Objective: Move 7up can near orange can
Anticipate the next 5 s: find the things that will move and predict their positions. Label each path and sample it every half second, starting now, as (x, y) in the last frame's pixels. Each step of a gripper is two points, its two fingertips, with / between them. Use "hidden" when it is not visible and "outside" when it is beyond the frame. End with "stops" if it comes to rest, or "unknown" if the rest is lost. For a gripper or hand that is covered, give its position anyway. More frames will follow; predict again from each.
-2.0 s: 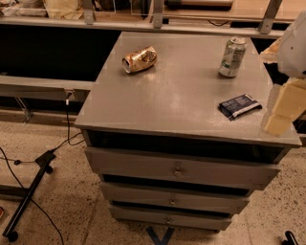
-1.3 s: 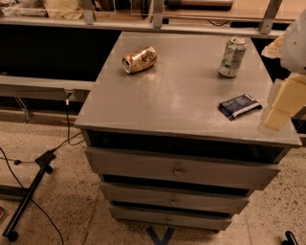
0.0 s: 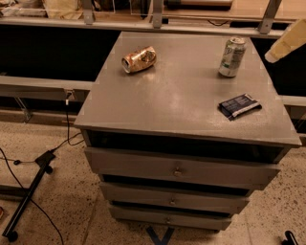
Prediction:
robot gripper with yellow fingers: (268, 58)/(302, 21) (256, 54)/(292, 23) (243, 50)/(282, 25) (235, 44)/(275, 24) (228, 38)/(269, 23) (228, 50)/(269, 34) (223, 52)/(264, 37) (224, 56)/(266, 38) (220, 64)/(260, 42) (216, 69)/(254, 42) (212, 68)/(250, 41)

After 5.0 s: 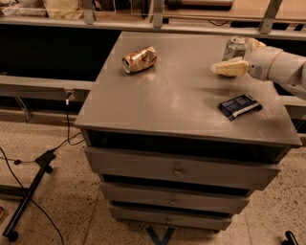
green and silver 7up can: (233, 57) (227, 58) (225, 58) (223, 55) (220, 48) (211, 47) (198, 49) (190, 50) (184, 50) (179, 51) (174, 52)
robot gripper with yellow fingers: (212, 68)/(250, 41) (216, 62)/(238, 45) (216, 59)/(233, 47) (214, 56)/(231, 44) (212, 46)/(229, 38) (203, 45)/(220, 37) (190, 47)/(207, 39) (181, 50)/(198, 39) (176, 51)/(192, 39) (171, 52)/(187, 39) (165, 53)/(181, 40)

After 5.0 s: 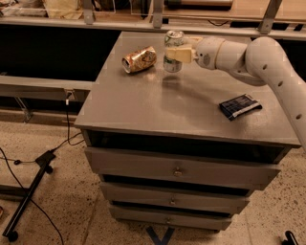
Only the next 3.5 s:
green and silver 7up can: (174, 52) (167, 53) (162, 54) stops
robot gripper with yellow fingers: (165, 53)/(181, 40) (159, 54)/(174, 41) (154, 55)/(169, 43) (152, 56)/(168, 43) (150, 56)/(167, 43) (152, 63)/(180, 38) (165, 65)/(196, 33) (177, 69)/(207, 34)

